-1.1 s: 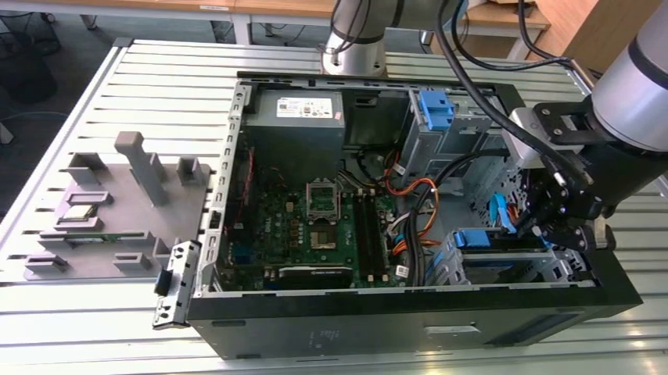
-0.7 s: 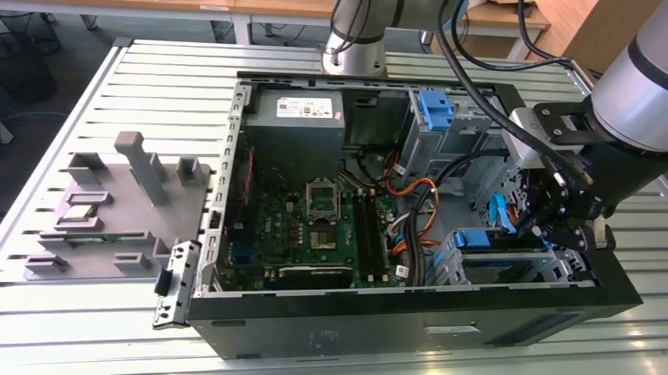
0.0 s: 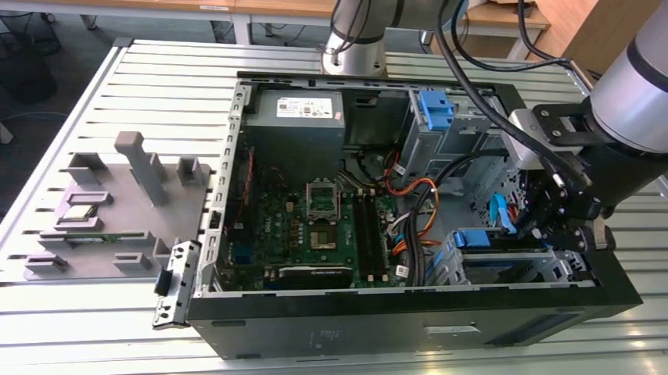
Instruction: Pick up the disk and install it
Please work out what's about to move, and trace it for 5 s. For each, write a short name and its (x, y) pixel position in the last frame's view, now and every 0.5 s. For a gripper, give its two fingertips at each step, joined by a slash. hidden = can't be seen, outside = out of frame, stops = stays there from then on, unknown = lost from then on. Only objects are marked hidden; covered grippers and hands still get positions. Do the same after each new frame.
gripper: (527, 227)/(530, 234) (527, 225)/(532, 236) (530, 221)/(535, 232) (536, 215)/(541, 226) (541, 209)/(546, 221) (541, 209)/(546, 221) (535, 209)/(540, 221) stops

